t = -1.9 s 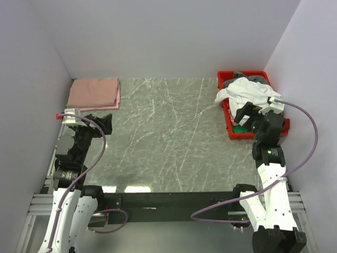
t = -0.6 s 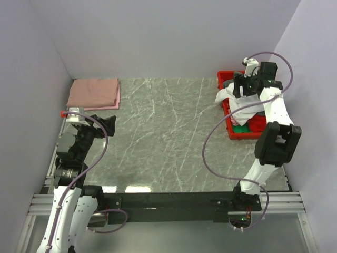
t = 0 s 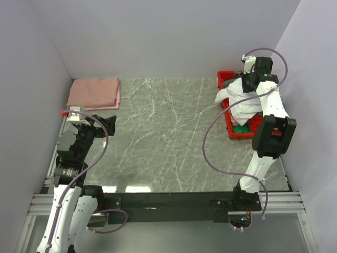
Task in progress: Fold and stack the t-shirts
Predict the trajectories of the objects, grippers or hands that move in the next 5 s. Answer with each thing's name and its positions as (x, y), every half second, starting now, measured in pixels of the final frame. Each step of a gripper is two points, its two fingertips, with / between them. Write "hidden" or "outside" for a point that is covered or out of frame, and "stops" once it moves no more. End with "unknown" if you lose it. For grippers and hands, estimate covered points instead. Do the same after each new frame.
white t-shirt: (248, 99) (245, 99) (193, 109) (175, 147) (176, 147) (176, 147) (176, 147) (176, 147) (175, 147) (159, 133) (157, 128)
robot's left gripper: (97, 115)/(115, 115) (97, 115)/(115, 116) (97, 115)/(115, 116) (97, 115)/(116, 117) (116, 118)/(130, 121) (137, 153)/(147, 147) (144, 158)/(151, 150) (147, 157)/(153, 151) (149, 153)/(149, 153) (135, 127)/(135, 127) (120, 119)/(120, 119)
robot's right gripper: (244, 89)/(244, 89) (236, 81)/(236, 81) (214, 62)/(214, 62) (187, 105)/(190, 101) (183, 138)/(186, 128) (176, 151)/(179, 141) (178, 142)/(184, 135) (179, 140)/(185, 134) (182, 139)/(183, 138) (185, 102)/(185, 102) (205, 84)/(205, 84)

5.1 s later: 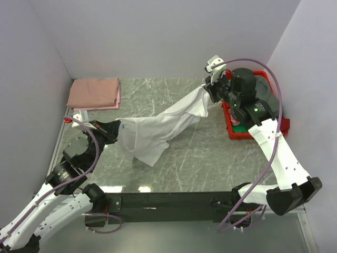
white t-shirt: (158, 128) (159, 131) (158, 130) (160, 129) (159, 130) (159, 131) (159, 131) (159, 131) (160, 129) (163, 125) (165, 122)
robot's left gripper: (119, 120)/(119, 120) (125, 133)/(125, 133) (124, 120)/(124, 120) (120, 104)/(132, 99) (136, 153)/(146, 148) (144, 165)/(151, 159) (151, 165)/(154, 163) (148, 161)/(148, 161) (147, 160)/(147, 160) (144, 154)/(144, 154) (123, 120)/(123, 120)
robot's right gripper: (205, 86)/(205, 86) (193, 81)/(193, 81) (197, 87)/(197, 87) (206, 94)/(210, 92) (197, 113)/(203, 103) (198, 129)/(201, 118) (202, 131)/(204, 121) (208, 130)/(209, 121) (211, 125)/(213, 118) (212, 122)/(212, 122) (219, 91)/(219, 91)

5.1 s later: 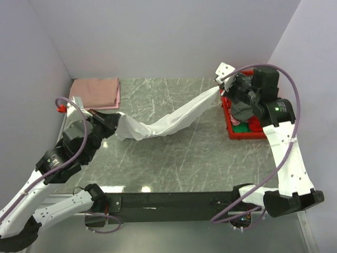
white t-shirt: (166, 121) (158, 84) (156, 78) (161, 117) (163, 143) (165, 148) stops
robot's left gripper: (119, 113)/(119, 113) (98, 48)/(98, 48) (83, 36)/(83, 36) (129, 153)/(129, 153) (129, 174)/(129, 174) (123, 166)/(132, 164) (126, 113)/(139, 110) (127, 96)/(137, 94) (128, 93)/(134, 94) (128, 98)/(133, 99) (128, 97)/(132, 98)
robot's right gripper: (221, 87)/(221, 87) (216, 58)/(216, 58) (237, 39)/(237, 39) (218, 149)/(218, 149) (221, 160)/(221, 160) (220, 161)/(222, 149) (202, 134)/(207, 126) (201, 118)/(207, 112) stops

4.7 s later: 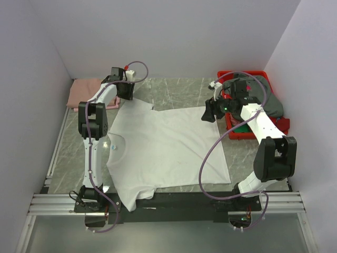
white t-shirt: (165, 148) (165, 148) (165, 148) (165, 148) (165, 148) (165, 148) (165, 147) (163, 129) (157, 96) (162, 120) (163, 143)
robot's left gripper: (128, 98)/(132, 99) (130, 98)/(131, 98) (129, 102)/(129, 102) (126, 97)/(126, 97) (126, 97)/(126, 97) (126, 97)/(126, 97) (126, 97)/(126, 97) (113, 77)/(113, 77) (48, 47)/(48, 47) (41, 54)/(41, 54) (113, 74)/(113, 74)
robot's right gripper: (202, 119)/(208, 114) (202, 119)/(208, 114) (206, 108)/(212, 105) (206, 103)/(211, 101) (210, 105)/(214, 104) (210, 108)/(214, 107) (211, 107)/(211, 107) (212, 75)/(212, 75) (266, 49)/(266, 49) (283, 59)/(283, 59) (218, 81)/(218, 81)

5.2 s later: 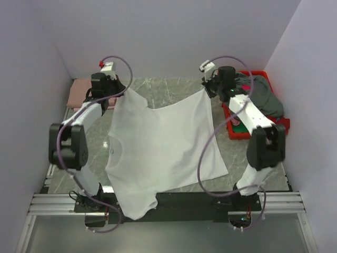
white t-shirt: (161, 147) (161, 133) (161, 133) (161, 133) (160, 132) (160, 132) (160, 131) (160, 132) (160, 133) (160, 134) (160, 135)
robot's left gripper: (125, 87)/(125, 87) (128, 82)/(128, 82) (125, 84)/(125, 84) (122, 84)/(122, 84) (119, 83)/(119, 83) (119, 82)/(119, 82) (117, 86)/(117, 86) (118, 92)/(118, 92) (117, 93)/(117, 93) (118, 98)/(118, 98) (118, 100)/(118, 100)
robot's right gripper: (206, 88)/(206, 88) (201, 81)/(201, 81) (206, 86)/(206, 86) (202, 82)/(202, 82) (203, 85)/(203, 85) (198, 82)/(198, 82) (200, 81)/(200, 81) (200, 85)/(200, 85) (202, 86)/(202, 86) (204, 91)/(204, 91) (205, 94)/(205, 94)

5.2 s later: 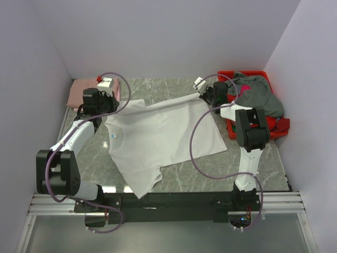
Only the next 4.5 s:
robot's left gripper: (119, 103)/(119, 103) (120, 107)/(120, 107) (122, 111)/(122, 111) (122, 113)/(122, 113) (123, 115)/(123, 116) (113, 113)/(129, 115) (133, 124)/(143, 127) (136, 126)/(144, 129) (144, 135)/(150, 138) (127, 125)/(135, 124)
robot's right gripper: (206, 93)/(206, 93) (207, 95)/(207, 95) (206, 97)/(208, 95) (207, 100)/(216, 91) (205, 106)/(212, 97) (203, 101)/(211, 90) (200, 117)/(204, 106) (199, 124)/(202, 114) (199, 126)/(203, 115) (210, 154)/(209, 141)

